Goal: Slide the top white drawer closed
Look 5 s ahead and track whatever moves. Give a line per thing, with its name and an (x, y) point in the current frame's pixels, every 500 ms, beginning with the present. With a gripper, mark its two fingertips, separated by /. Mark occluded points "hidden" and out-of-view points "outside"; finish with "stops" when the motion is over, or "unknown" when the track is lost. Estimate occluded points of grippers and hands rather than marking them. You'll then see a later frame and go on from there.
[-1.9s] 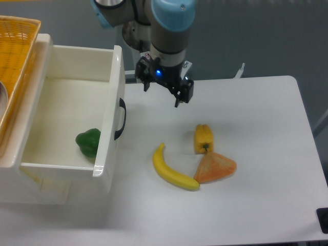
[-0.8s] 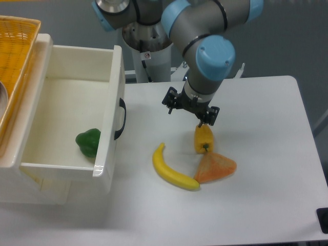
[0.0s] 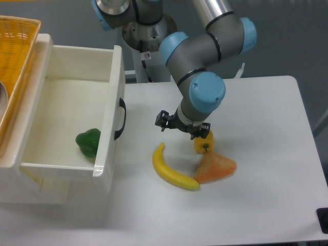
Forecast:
top white drawer: (73, 116) (73, 116) (73, 116) (73, 116) (73, 116) (73, 116) (73, 116) (72, 116) (67, 117) (62, 116) (57, 116)
green bell pepper: (89, 142) (89, 142) (89, 142) (89, 142) (89, 142) (89, 142) (89, 142) (88, 142) (81, 144) (75, 143) (69, 142)
gripper: (191, 137)/(164, 129) (183, 139)/(157, 131) (176, 143)/(149, 135) (171, 145)/(144, 136) (166, 145)/(140, 137) (163, 146)/(136, 137) (160, 146)/(133, 137) (158, 145)/(132, 136) (155, 144)/(128, 135) (149, 144)/(123, 135) (142, 144)/(115, 134)

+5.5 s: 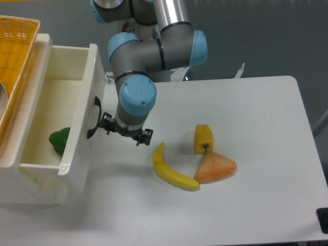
top white drawer: (52, 115) (44, 114) (37, 114) (30, 113) (25, 112) (21, 112) stops
green bell pepper: (63, 141) (54, 141) (46, 140) (39, 140) (34, 140) hidden hidden hidden hidden hidden hidden
gripper: (138, 142)/(110, 132) (130, 142)/(103, 132) (122, 142)/(94, 132) (114, 141)/(87, 131) (109, 141)/(82, 130) (103, 139)/(76, 129) (104, 139)/(76, 129) (115, 142)/(87, 131) (153, 144)/(125, 133) (201, 134)/(172, 123) (251, 113)/(224, 103)

